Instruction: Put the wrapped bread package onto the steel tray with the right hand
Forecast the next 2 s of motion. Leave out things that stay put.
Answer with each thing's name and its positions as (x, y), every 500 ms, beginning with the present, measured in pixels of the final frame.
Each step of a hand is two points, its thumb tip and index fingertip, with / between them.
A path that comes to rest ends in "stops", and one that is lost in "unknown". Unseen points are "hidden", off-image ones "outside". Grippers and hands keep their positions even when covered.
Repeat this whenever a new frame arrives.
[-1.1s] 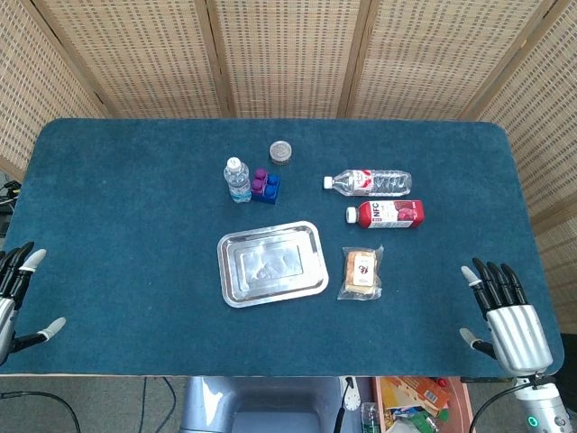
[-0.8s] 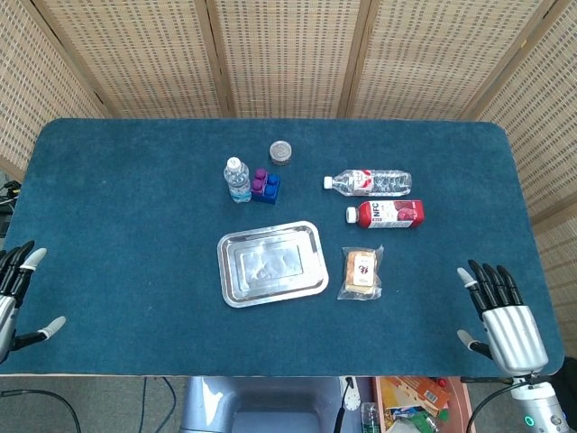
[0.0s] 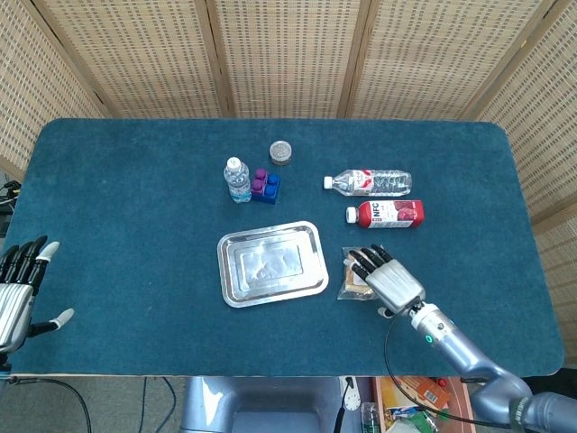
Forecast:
wrapped bread package: (362, 273) (362, 275) (318, 269) (272, 266) (263, 264)
left robot hand: (72, 311)/(58, 244) (71, 308)/(57, 240) (73, 301)/(59, 235) (67, 297)/(50, 231) (65, 299)/(47, 231)
right robot hand: (380, 310)/(345, 262) (370, 290)/(352, 259) (326, 281)/(303, 247) (272, 277)/(249, 241) (291, 270)/(263, 222)

